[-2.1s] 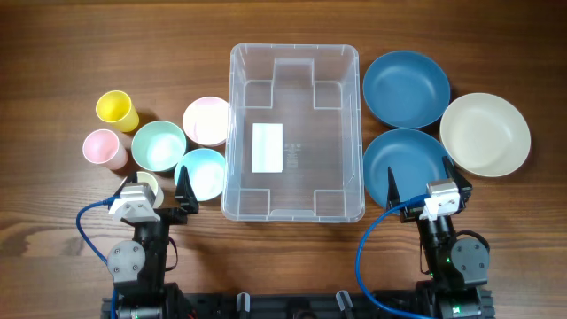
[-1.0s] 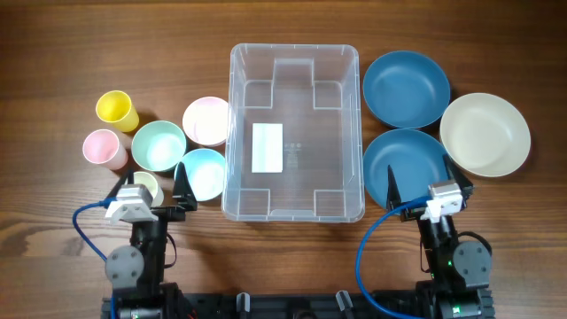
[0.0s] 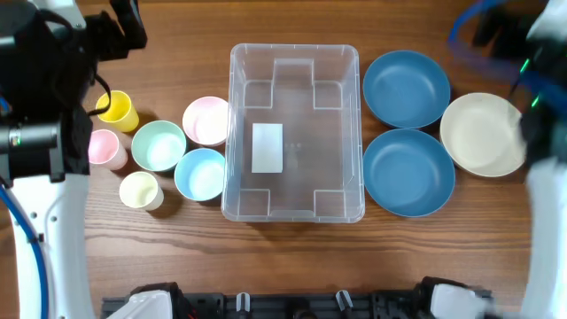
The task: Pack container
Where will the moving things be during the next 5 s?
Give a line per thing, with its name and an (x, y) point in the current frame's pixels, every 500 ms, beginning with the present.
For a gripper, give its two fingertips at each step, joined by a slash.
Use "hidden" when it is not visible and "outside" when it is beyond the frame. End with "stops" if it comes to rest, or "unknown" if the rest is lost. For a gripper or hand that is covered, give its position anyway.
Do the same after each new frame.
large cream bowl: (485, 135) (485, 135) (485, 135) (488, 130) (495, 119) (503, 108) (453, 67) (336, 59) (298, 90) (294, 106) (290, 122)
robot's left gripper: outside (5, 41)/(61, 12) (22, 107)/(48, 71) (37, 113)/(68, 83) (38, 113)/(69, 83) (38, 114)/(70, 84) (40, 116)/(71, 86) (44, 120)/(74, 90) stops
robot's right gripper: outside (560, 14)/outside (553, 60)/outside (515, 103)/(554, 113) (500, 137)/(520, 144) (528, 128)/(529, 128) (534, 27)/(535, 27) (347, 38)/(348, 38) (332, 59)/(334, 57) (330, 51)/(345, 44) (453, 53)/(480, 55)

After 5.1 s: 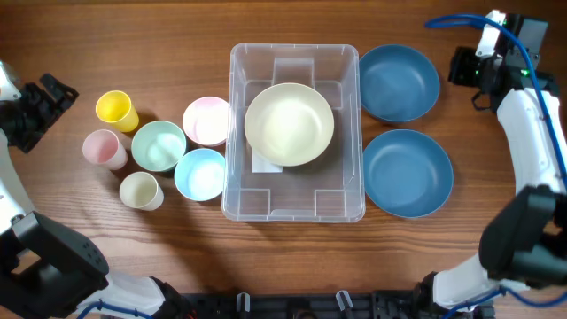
large dark blue bowl: (399, 83) (412, 62) (429, 35) (447, 9) (358, 46) (295, 105) (290, 123) stops
large dark blue bowl: (408, 174) (408, 174) (408, 174) (408, 174) (408, 174) (408, 174) (408, 174) (408, 174) (408, 174) (408, 167) (413, 137)
robot's right gripper: (451, 62)/(478, 64) (423, 84)/(445, 87) (433, 84)/(433, 84) outside (370, 44)/(370, 44) (319, 78)/(329, 74) (382, 59)/(406, 55) (425, 123)/(437, 125) (411, 144)/(411, 144) (404, 142)/(404, 142) (427, 92)/(427, 92)

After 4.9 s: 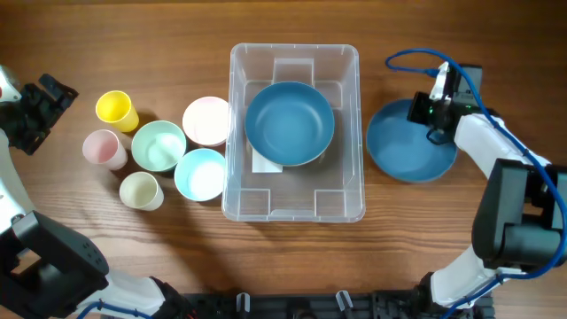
large dark blue bowl: (412, 141) (417, 121) (417, 121) (417, 121) (417, 120) (417, 116) (417, 113) (421, 101) (404, 69) (305, 102) (292, 117)
robot's left gripper: (49, 128)/(77, 94) (48, 128)/(75, 95) (41, 118)/(60, 97) (48, 140)/(74, 109) (64, 144)/(85, 116) (90, 163)/(108, 134) (90, 165)/(108, 134) (88, 167)/(109, 131) (83, 167)/(104, 131) stops
robot's right gripper: (419, 104)/(420, 104) (436, 90)/(451, 94) (470, 106)/(499, 118) (456, 118)/(470, 124) (450, 127)/(461, 132) (454, 124)/(460, 126) (449, 123)/(450, 123) (462, 106)/(463, 106) (442, 47)/(443, 47) (337, 79)/(338, 79) (308, 95)/(332, 83)

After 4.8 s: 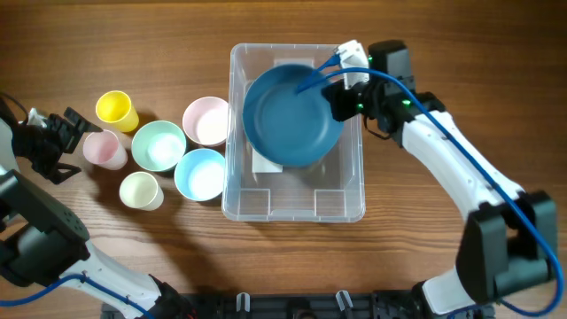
robot's left gripper: (82, 167)/(102, 131) (78, 169)/(98, 132) (64, 163)/(71, 149) (65, 165)/(73, 149) (90, 159)/(101, 142) (90, 161)/(99, 146) (93, 156)/(102, 139) (83, 164)/(93, 146) (78, 165)/(90, 148) (87, 172)/(97, 154) (86, 169)/(95, 153)
robot's right gripper: (324, 90)/(325, 90) (306, 82)/(335, 68) (440, 60)/(474, 67) (540, 77)/outside (536, 78)/outside (536, 78)/outside (536, 77)/outside (556, 72)/outside (532, 94)/outside stops

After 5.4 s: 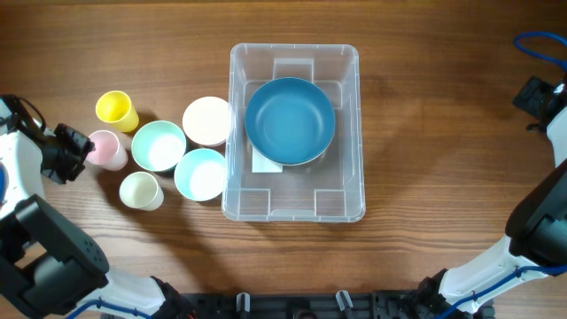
pink cup: (105, 150) (105, 150) (105, 150) (98, 152) (190, 69) (269, 110) (332, 171) (337, 182) stops
robot's left gripper: (85, 165)/(94, 149) (89, 162)/(96, 150) (92, 164)/(99, 154) (89, 169)/(89, 168) (146, 59)/(146, 59) (312, 137)/(312, 137) (320, 166)/(321, 166) (326, 168)/(328, 170) (324, 164)/(329, 168) (307, 146)/(325, 157) (200, 85)/(233, 90)

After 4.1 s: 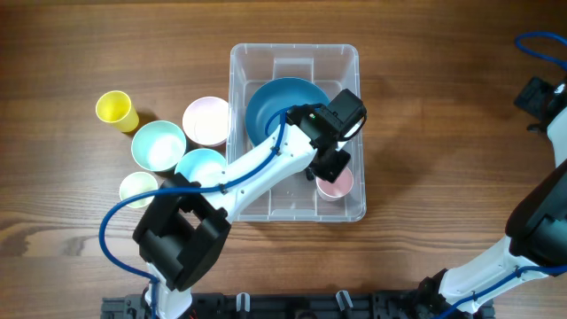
yellow cup: (117, 111) (117, 111) (117, 111) (117, 111) (117, 111) (117, 111) (120, 107) (127, 72) (269, 138) (332, 166) (336, 173)
robot's left gripper: (323, 164)/(329, 168) (300, 133)/(323, 146) (155, 83)/(189, 80) (70, 113)/(88, 91) (104, 126)/(116, 108) (107, 124)/(114, 114) (111, 121)/(111, 121) (120, 83)/(120, 83) (286, 132)/(286, 132) (319, 162)/(319, 162) (324, 156)/(326, 157)

